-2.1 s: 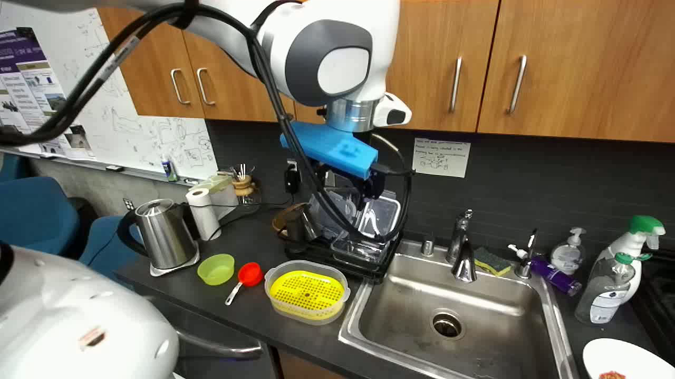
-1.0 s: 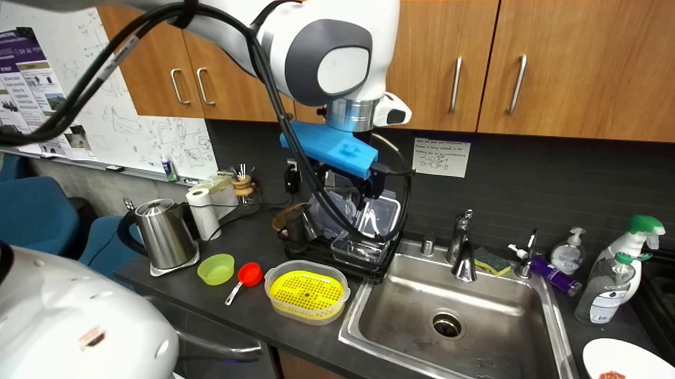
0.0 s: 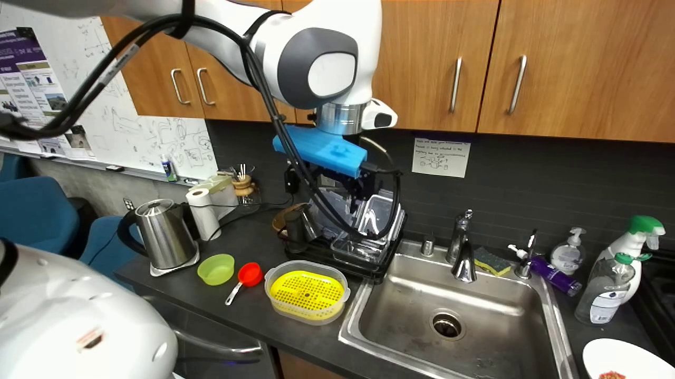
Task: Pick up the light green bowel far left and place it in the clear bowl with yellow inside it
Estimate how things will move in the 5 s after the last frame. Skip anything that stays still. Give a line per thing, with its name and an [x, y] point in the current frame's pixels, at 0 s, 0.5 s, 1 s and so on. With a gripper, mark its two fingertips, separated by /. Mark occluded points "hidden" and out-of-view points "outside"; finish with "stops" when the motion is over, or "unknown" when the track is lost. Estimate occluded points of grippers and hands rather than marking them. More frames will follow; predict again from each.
gripper: [352, 211]/[315, 197] [346, 215]/[309, 204] [342, 218]/[306, 213] [332, 223]/[298, 221] [318, 229]/[287, 230] [311, 233]/[282, 237] [306, 230]/[278, 236] [303, 235]/[275, 242] [291, 241]/[264, 251] [278, 243]/[249, 254] [296, 241]/[266, 253]

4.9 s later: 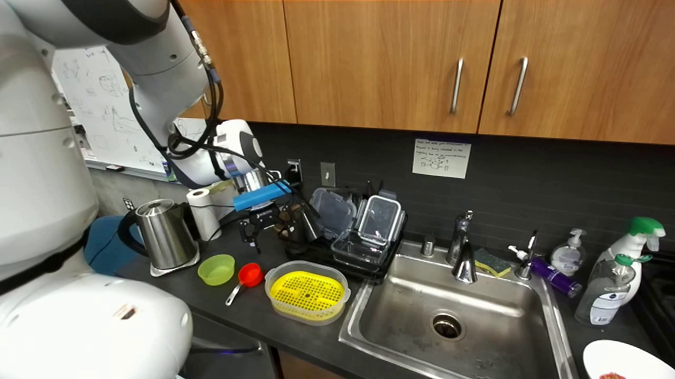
gripper: [291, 241]/[262, 253] [299, 242]/[269, 253] [299, 242]/[269, 254] [294, 240]/[268, 253] [281, 243]/[257, 256] [273, 248]/[250, 260] [268, 250]/[246, 262] [259, 251]/[238, 263] [256, 244]/[239, 258] [253, 245]/[239, 258] [246, 248]/[234, 261]

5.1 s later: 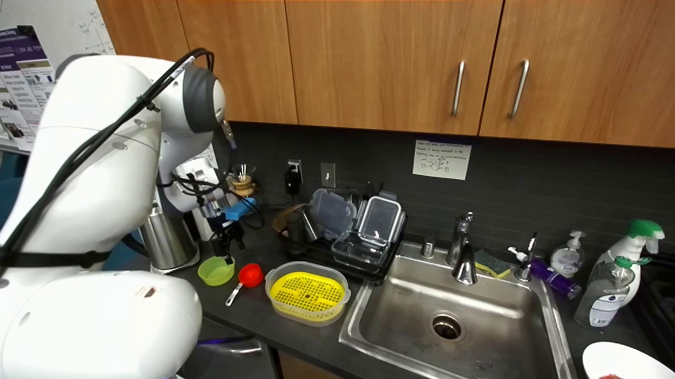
gripper: [243, 249]/[232, 262] [234, 249]/[223, 263] [237, 247]/[227, 260] [246, 248]/[236, 260] [246, 250]/[236, 261] [242, 251]/[233, 262] [233, 249]/[227, 260] [230, 253]/[226, 266] [232, 255]/[230, 263] [230, 256]/[230, 258] [224, 255]/[224, 255]

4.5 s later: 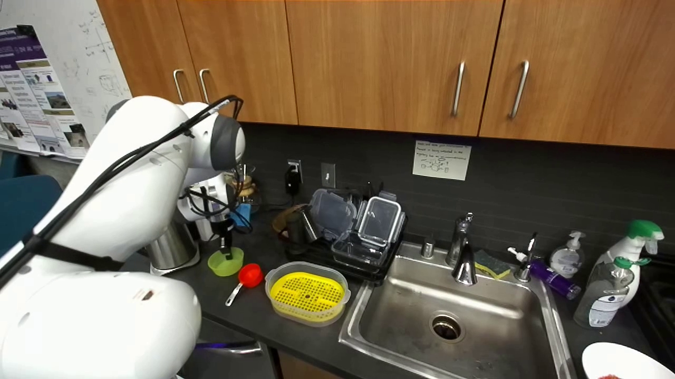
light green bowl: [226, 261] [222, 262] [219, 264] [214, 265] [208, 267] [207, 269] [209, 273] [211, 276] [212, 274] [229, 267] [242, 263]
gripper: [230, 256]/[230, 258] [224, 255]/[224, 256] [223, 254]/[223, 255] [218, 262]/[218, 263] [212, 262]/[212, 263] [215, 261]/[215, 262] [221, 268]/[220, 268] [223, 269]/[222, 270] [222, 265]/[222, 266] [239, 258]/[238, 259] [250, 255]/[249, 255]

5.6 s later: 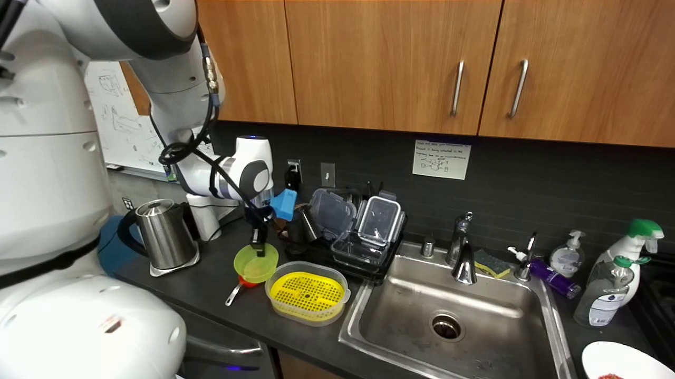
light green bowl: [256, 262] [265, 261] [275, 262] [276, 265] [278, 269] [281, 273] [283, 268] [281, 270] [280, 274] [282, 275] [287, 274]
gripper: [262, 254]/[261, 255] [268, 253]/[268, 254] [278, 252]/[278, 253] [279, 257]/[279, 258] [279, 261]/[279, 262] [283, 264]/[283, 265] [285, 259]/[285, 260] [285, 258]/[285, 259] [284, 265]/[284, 266] [289, 265]/[289, 266] [295, 264]/[295, 265]

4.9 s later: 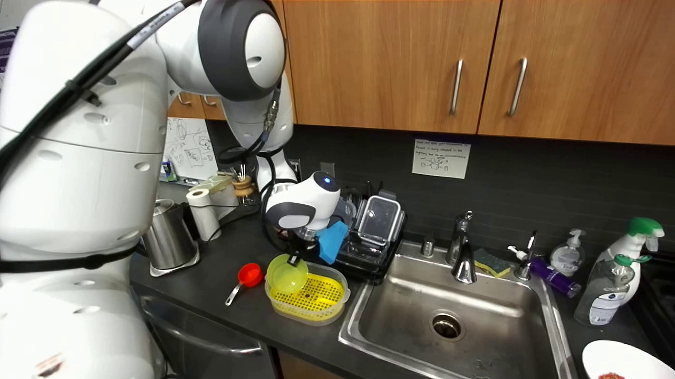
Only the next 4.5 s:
gripper: [294, 264]/[294, 265] [296, 264]/[295, 265] [291, 265]/[291, 266] [284, 263]/[278, 272] [267, 261]/[260, 276] [270, 261]/[263, 276] [270, 261]/[262, 276] [273, 255]/[262, 275] [279, 277]/[262, 298] [275, 294]/[253, 316]

